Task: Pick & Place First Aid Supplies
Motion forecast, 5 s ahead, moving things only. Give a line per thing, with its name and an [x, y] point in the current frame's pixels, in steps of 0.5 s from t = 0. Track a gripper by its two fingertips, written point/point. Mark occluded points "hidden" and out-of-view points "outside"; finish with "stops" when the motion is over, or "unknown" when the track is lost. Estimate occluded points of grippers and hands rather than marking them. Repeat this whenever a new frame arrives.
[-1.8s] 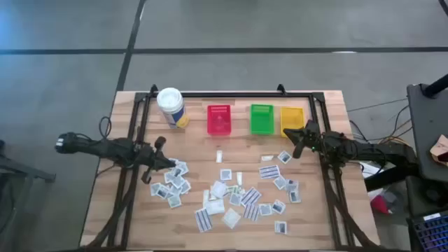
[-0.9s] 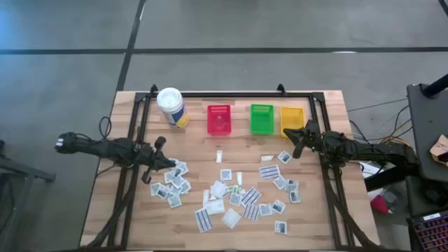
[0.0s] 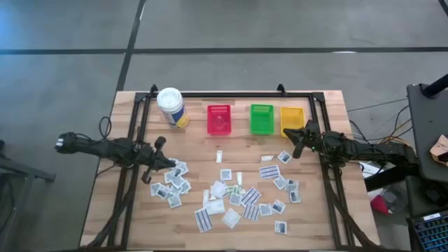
robot's left gripper: [177, 167]/[177, 167] [177, 167]/[177, 167] [177, 167]/[177, 167] [177, 167]/[177, 167] [177, 167]/[177, 167] [177, 167]/[177, 167] [177, 167]/[177, 167] [178, 160]/[178, 160] [178, 155]/[178, 155] stops

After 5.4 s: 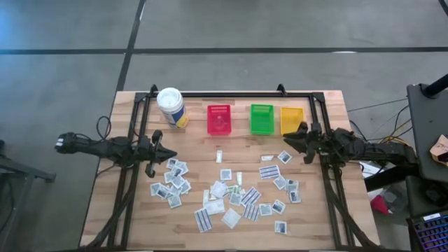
robot's right gripper: [284, 139]/[283, 136] [286, 144]/[286, 140] [282, 153]/[282, 148] [278, 163]/[278, 158] [275, 165]/[274, 160] [274, 164]/[273, 159] [273, 162]/[272, 158] [272, 160]/[271, 157] [273, 159]/[272, 157] [273, 160]/[273, 159] [273, 161]/[273, 161]

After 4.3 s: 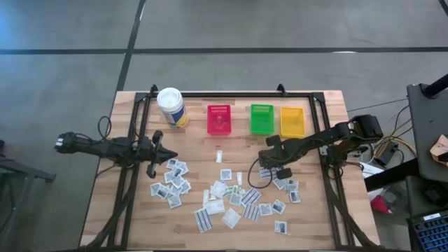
robot's right gripper: [273, 160]/[273, 158] [273, 160]/[273, 160] [271, 160]/[271, 160] [273, 146]/[273, 146] [286, 120]/[286, 120] [291, 125]/[291, 125] [291, 130]/[291, 130] [291, 130]/[291, 130] [289, 130]/[292, 127] [289, 126]/[293, 122] [288, 126]/[290, 124]

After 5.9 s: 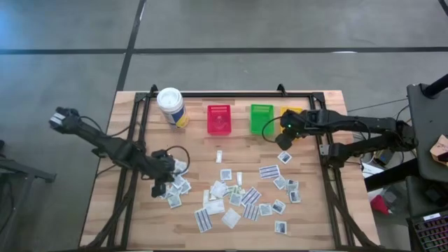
square wipe packet: [181, 168] [181, 168] [181, 168] [181, 168] [182, 168] [183, 167] [183, 167] [192, 169] [202, 173] [206, 169] [209, 167]
square wipe packet: [173, 163] [173, 163] [173, 163] [173, 163] [174, 163] [176, 163] [178, 162] [186, 165] [193, 167] [196, 164] [197, 163]
square wipe packet: [176, 172] [176, 172] [176, 172] [176, 172] [178, 171] [179, 171] [180, 170] [188, 173] [197, 174] [201, 171] [204, 169]
square wipe packet: [170, 177] [170, 177] hidden hidden hidden hidden hidden hidden hidden hidden [197, 174]
square wipe packet: [178, 181] [178, 181] [178, 181] [178, 181] [178, 181] [179, 180] [180, 179] [186, 181] [194, 185] [198, 182] [201, 180]
robot's left gripper: [173, 180]/[173, 180] [173, 185]/[173, 185] [172, 182]/[172, 182] [172, 177]/[172, 177] [174, 176]/[174, 176] [177, 172]/[177, 172] [177, 172]/[177, 172] [186, 176]/[186, 176] [194, 179]/[194, 179] [200, 175]/[200, 175] [204, 169]/[204, 169]
robot's right gripper: [284, 133]/[286, 131] [280, 140]/[282, 139] [268, 149]/[269, 147] [258, 153]/[259, 151] [256, 155]/[257, 153] [256, 155]/[257, 153] [252, 156]/[253, 154] [239, 165]/[240, 163] [232, 168]/[233, 166] [228, 167]/[229, 165] [227, 166]/[229, 161]

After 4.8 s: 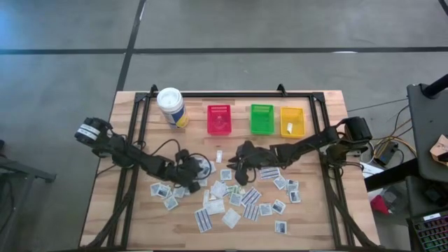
robot's right gripper: [227, 166]/[229, 161] [225, 165]/[226, 160] [218, 160]/[219, 155] [214, 162]/[216, 157] [213, 164]/[215, 159] [208, 166]/[210, 162] [206, 169]/[208, 165] [208, 169]/[210, 165] [208, 170]/[210, 167] stops

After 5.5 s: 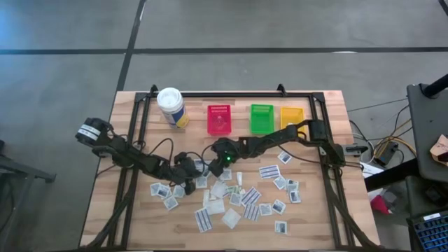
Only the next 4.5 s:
square wipe packet: [210, 166] [210, 166] [210, 166] [211, 166] [211, 166] [213, 165] [213, 165] [218, 159] [232, 148] [247, 135]
robot's left gripper: [200, 174]/[200, 174] [201, 173]/[201, 173] [202, 171]/[202, 171] [204, 171]/[204, 171] [205, 171]/[205, 171] [206, 171]/[206, 171] [205, 168]/[205, 168] [201, 162]/[201, 162] stops
robot's right gripper: [211, 173]/[213, 170] [212, 175]/[214, 173] [210, 174]/[213, 172] [210, 174]/[212, 172] [211, 173]/[211, 173] [213, 173]/[213, 173] [212, 172]/[212, 172] [217, 169]/[217, 169] [235, 156]/[235, 156] [249, 137]/[249, 137]

